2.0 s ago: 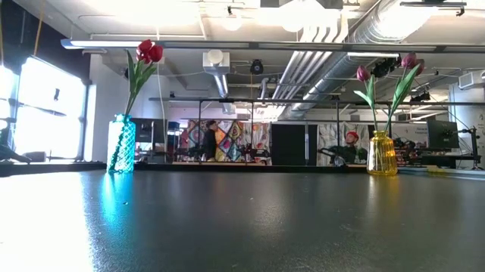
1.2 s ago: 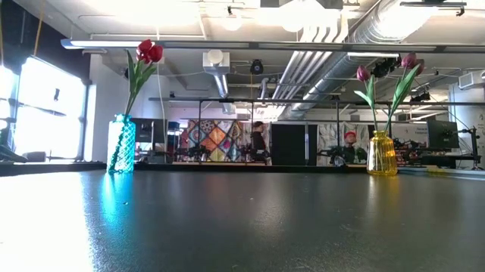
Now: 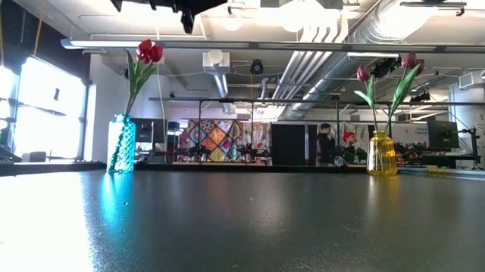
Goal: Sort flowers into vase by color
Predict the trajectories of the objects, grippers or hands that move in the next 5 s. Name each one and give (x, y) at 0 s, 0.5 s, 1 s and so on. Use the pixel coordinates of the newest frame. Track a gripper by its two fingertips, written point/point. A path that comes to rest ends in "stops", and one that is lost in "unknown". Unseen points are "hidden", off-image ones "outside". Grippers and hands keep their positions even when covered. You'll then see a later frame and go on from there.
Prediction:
left gripper: (227, 0)/(227, 2) outside (201, 3)/(201, 6) (184, 3)/(183, 6) (160, 6)/(159, 9) (142, 17)/(142, 21) (127, 26)/(127, 29) (118, 30)/(118, 34) (116, 31)/(116, 35) (118, 33)/(118, 37) (122, 52)/(122, 55)
right gripper: outside outside outside outside (393, 8)/(393, 11) (386, 19)/(386, 23) (388, 25)/(388, 29) (390, 31)/(390, 34) (388, 37)/(388, 41) (388, 40)/(388, 44) (388, 49)/(388, 53)

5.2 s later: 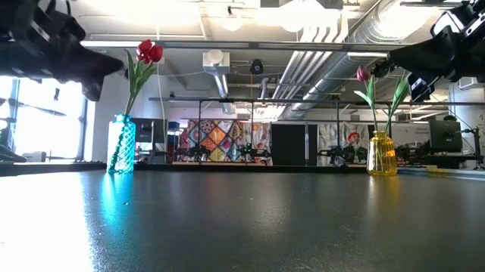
left gripper: (123, 63)/(123, 66) (127, 72)/(127, 75) (125, 76)/(125, 79) stops

